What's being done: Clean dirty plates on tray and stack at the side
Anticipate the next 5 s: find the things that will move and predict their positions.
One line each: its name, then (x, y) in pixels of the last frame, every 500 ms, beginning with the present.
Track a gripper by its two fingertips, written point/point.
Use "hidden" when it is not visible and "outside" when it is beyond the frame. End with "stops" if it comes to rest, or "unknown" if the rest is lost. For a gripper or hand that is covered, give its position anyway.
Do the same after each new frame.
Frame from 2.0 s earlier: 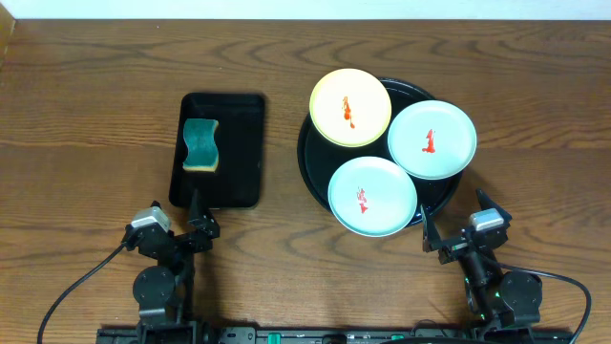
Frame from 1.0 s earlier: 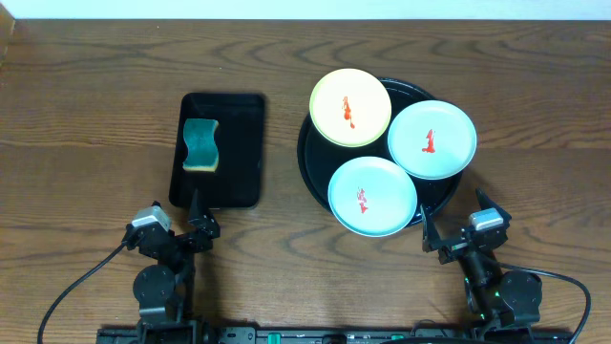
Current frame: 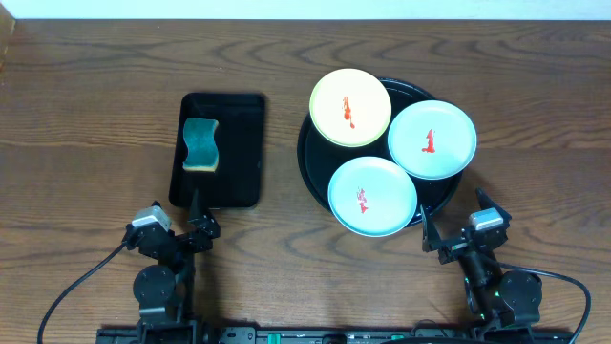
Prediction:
robot's left gripper: (157, 203)/(196, 192) (157, 203)/(196, 192) (157, 203)/(196, 192) (171, 205)/(210, 196) (119, 165)/(167, 148) (133, 154)/(177, 140) (147, 156)/(188, 143) (149, 147)/(189, 135) (181, 154)/(214, 147) (178, 150)/(211, 143) (176, 142)/(207, 137)

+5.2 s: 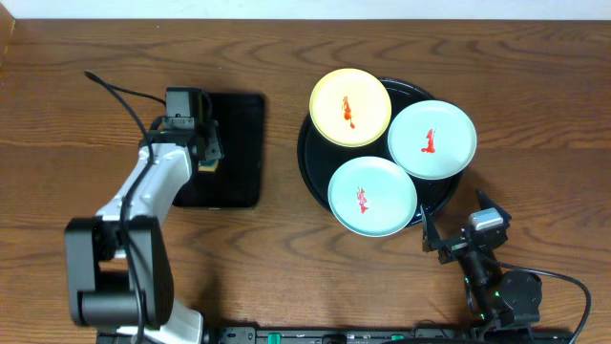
green and yellow sponge: (200, 145) (203, 146) (205, 146) (202, 147) (199, 148) (196, 149) (194, 142) (199, 143) (210, 116) hidden hidden
robot's left gripper: (180, 148)/(209, 143) (187, 152)/(211, 148) (197, 152)/(209, 150) (202, 153)/(205, 153) (191, 141)/(195, 140) (190, 150)/(194, 149) (190, 144)/(194, 144) (191, 146)/(195, 145) (207, 126)/(210, 125) (279, 68)/(283, 68) (333, 94)/(337, 95)
robot's right gripper: (424, 206)/(474, 190) (424, 206)/(474, 190) (424, 206)/(474, 190) (424, 206)/(474, 190) (422, 205)/(464, 195) (411, 213)/(444, 201) (395, 155)/(431, 137) (386, 171)/(416, 158) (405, 157)/(405, 157) (423, 138)/(423, 138) (447, 140)/(447, 140)

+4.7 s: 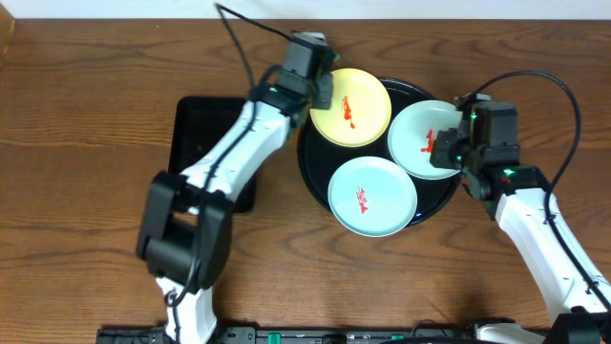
robot's left gripper: (312, 78)/(315, 79) (344, 95)/(348, 95) (349, 105)/(353, 104) (354, 112)/(358, 111) (351, 110)/(354, 110) (340, 109)/(343, 109) (332, 107)/(335, 106) (342, 118)/(345, 118) (330, 110)/(333, 110) (315, 103)/(319, 104) (341, 117)/(344, 118)
robot's right gripper: (442, 137)/(442, 137) (439, 133)/(439, 133) (406, 105)/(406, 105) (385, 101)/(397, 101) (386, 95)/(386, 95) (385, 95)/(385, 95) (380, 98)/(380, 98) stops

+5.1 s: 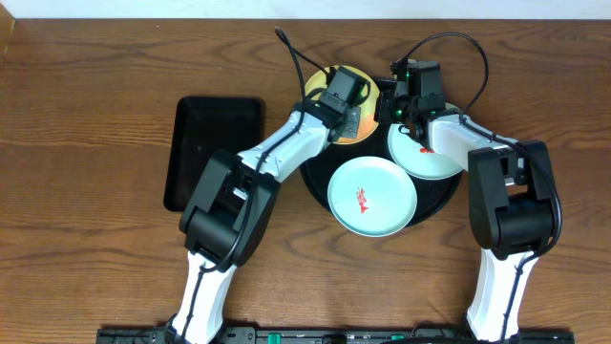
green and yellow sponge: hidden hidden hidden hidden hidden (202, 122) (207, 132) (212, 143) (212, 149) (209, 158) (209, 159)
yellow plate: (343, 104) (343, 104) (343, 104) (343, 104) (341, 103) (342, 104) (346, 102) (348, 100) (344, 103) (348, 94) (361, 92)
robot's left gripper: (338, 115)/(341, 116) (316, 105)/(319, 105) (336, 117)/(339, 117) (322, 109)/(325, 109) (315, 66)/(319, 66) (190, 113)/(194, 113) (201, 142)/(205, 141) (203, 143)/(206, 142) (198, 149)/(213, 146) (192, 151)/(220, 145) (166, 122)/(200, 112)
robot's right gripper: (380, 99)/(380, 99) (380, 99)/(380, 99) (380, 99)/(380, 99) (380, 100)/(380, 100) (380, 100)/(380, 100) (381, 100)/(381, 100) (388, 91)/(388, 91) (384, 88)/(384, 88) (383, 91)/(383, 91) (388, 83)/(388, 83) (414, 75)/(414, 75)

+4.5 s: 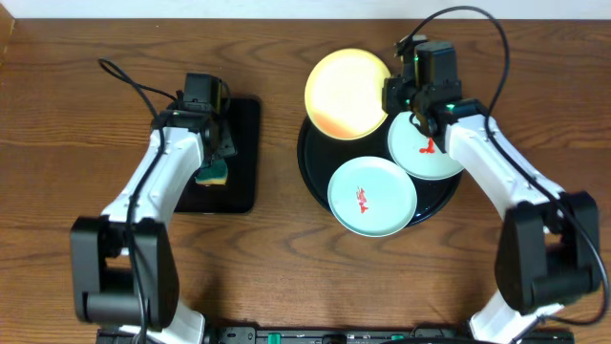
yellow plate: (348, 94) (362, 92) (370, 90) (300, 94) (248, 103) (224, 112) (217, 109) (220, 115) (222, 112) (225, 111) (232, 114)
robot's left gripper: (192, 151)/(221, 144) (164, 124)/(199, 113) (162, 131)/(198, 121) (119, 131)/(157, 115) (97, 149)/(140, 130) (102, 148)/(145, 130) (102, 148)/(145, 130) (102, 148)/(145, 130) (103, 149)/(145, 131) (103, 151)/(146, 133) (109, 157)/(151, 139)
robot's right gripper: (390, 80)/(390, 80) (415, 75)/(415, 75) (413, 77)/(413, 77) (331, 79)/(331, 79) (286, 85)/(286, 85) (261, 94)/(261, 94) (251, 88)/(251, 88) (244, 92)/(244, 92) (246, 90)/(246, 90) (250, 89)/(250, 89) (264, 97)/(264, 97)

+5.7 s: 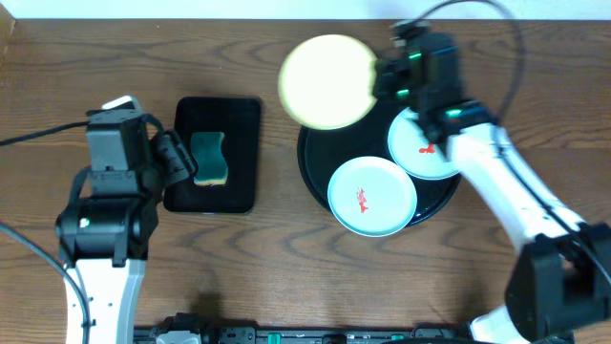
yellow plate: (329, 81) (470, 97) (564, 132) (572, 131) (563, 137) stops
light blue plate: (372, 196) (372, 196) (372, 196) (372, 196) (372, 196) (372, 196) (372, 196) (372, 196) (371, 194) (362, 184) (354, 174)
robot's left gripper: (135, 154)/(174, 140) (160, 151)/(199, 141) (160, 151)/(199, 141) (160, 151)/(199, 141) (160, 151)/(199, 141) (160, 151)/(199, 141) (169, 153)/(207, 143) stops
robot's right gripper: (373, 63)/(373, 63) (527, 101)/(527, 101) outside outside (594, 120)/(606, 134) (468, 95)/(495, 99) (381, 142)/(427, 131) (390, 207)/(415, 207) (400, 203)/(423, 206) (403, 193)/(403, 193) (392, 162)/(392, 162)

